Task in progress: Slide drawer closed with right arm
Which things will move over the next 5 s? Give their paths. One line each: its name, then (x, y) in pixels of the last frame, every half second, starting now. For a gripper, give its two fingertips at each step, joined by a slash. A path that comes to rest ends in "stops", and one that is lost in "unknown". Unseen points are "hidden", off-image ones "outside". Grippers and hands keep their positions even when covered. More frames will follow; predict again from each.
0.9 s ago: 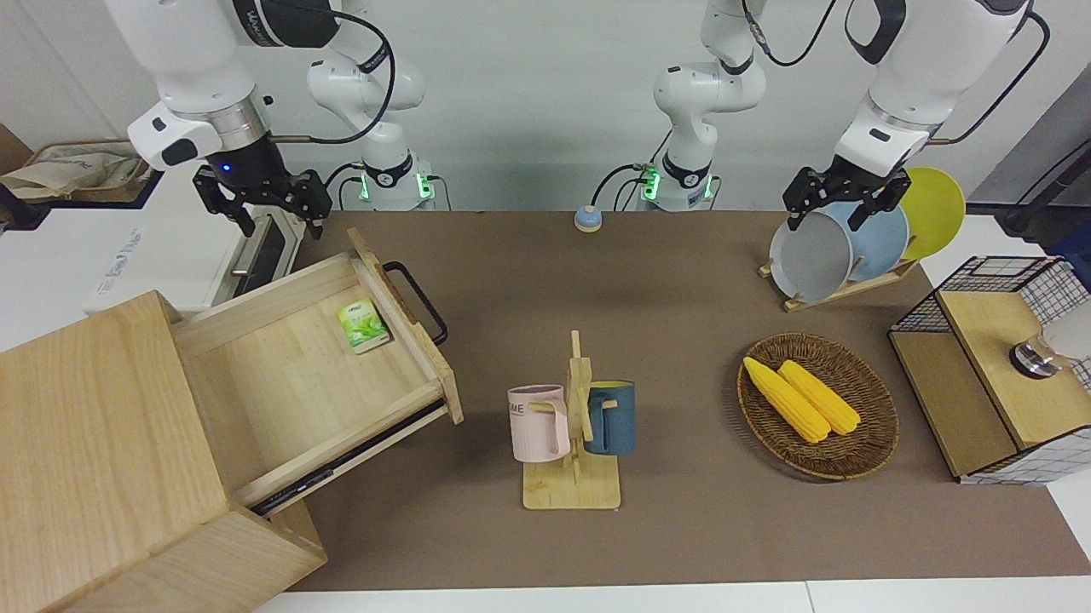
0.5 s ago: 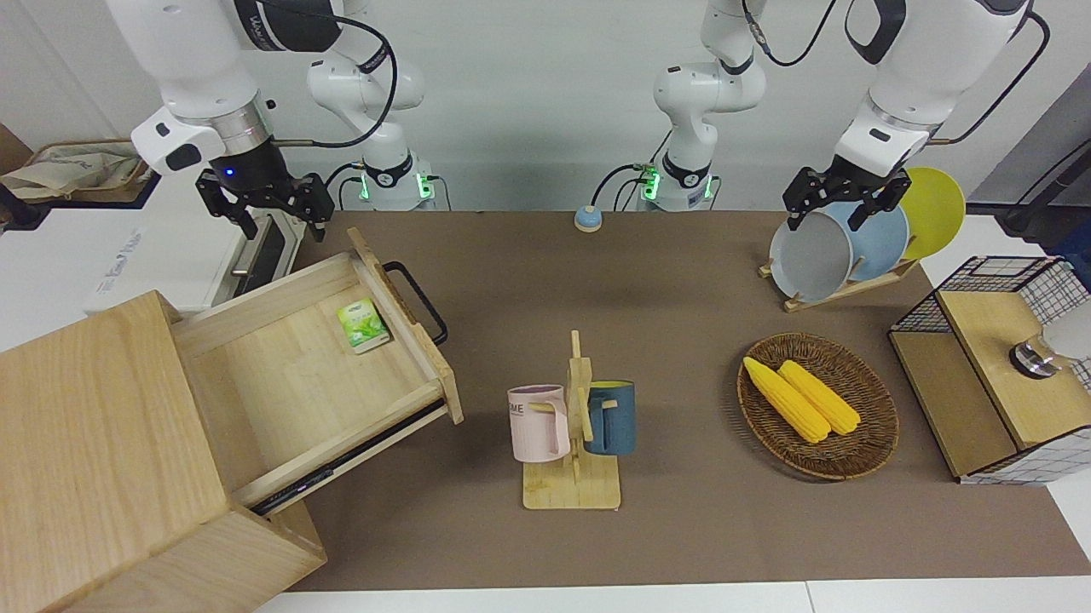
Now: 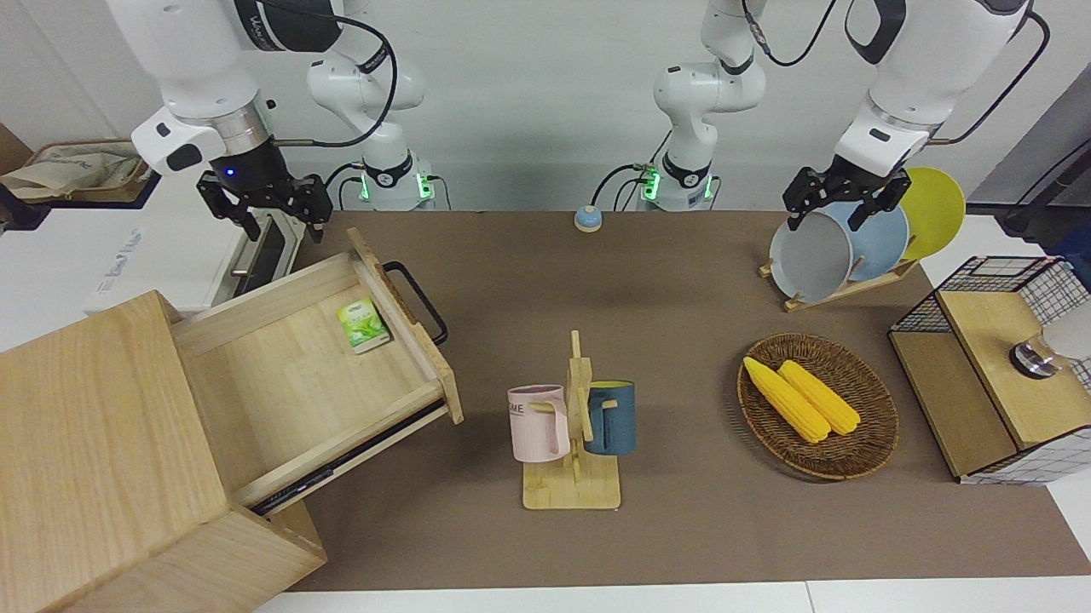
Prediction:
robot's right gripper: (259, 236)/(317, 238) (286, 242)/(296, 242) (292, 241)/(292, 241) (298, 228)/(299, 228) (358, 217)/(359, 217) (417, 210)/(418, 211) (448, 232)/(449, 232) (462, 263)/(463, 264) (464, 287)/(465, 288) (459, 304)/(459, 304) (447, 322)/(447, 322)

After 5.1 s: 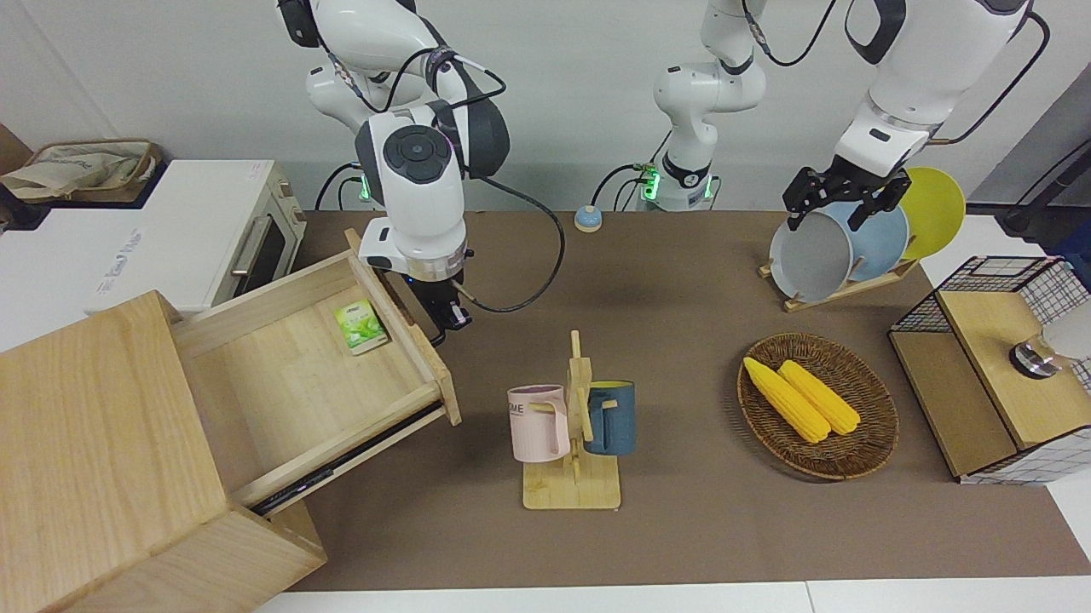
wooden drawer with black handle: (309, 373) (281, 386) (241, 407) (199, 429) (160, 450) (133, 464) stops
small green packet: (360, 327) (332, 340) (291, 360) (248, 380) (216, 395) hidden hidden hidden hidden hidden hidden
robot's right gripper: (443, 324)/(444, 325) (417, 336)/(418, 337) (384, 349)/(385, 349) (332, 356)/(333, 357) (292, 369)/(293, 369) (274, 378)/(274, 378) (275, 379)/(275, 379) (314, 351)/(314, 351) (357, 302)/(357, 302) (372, 268)/(373, 268) (365, 256)/(375, 256)

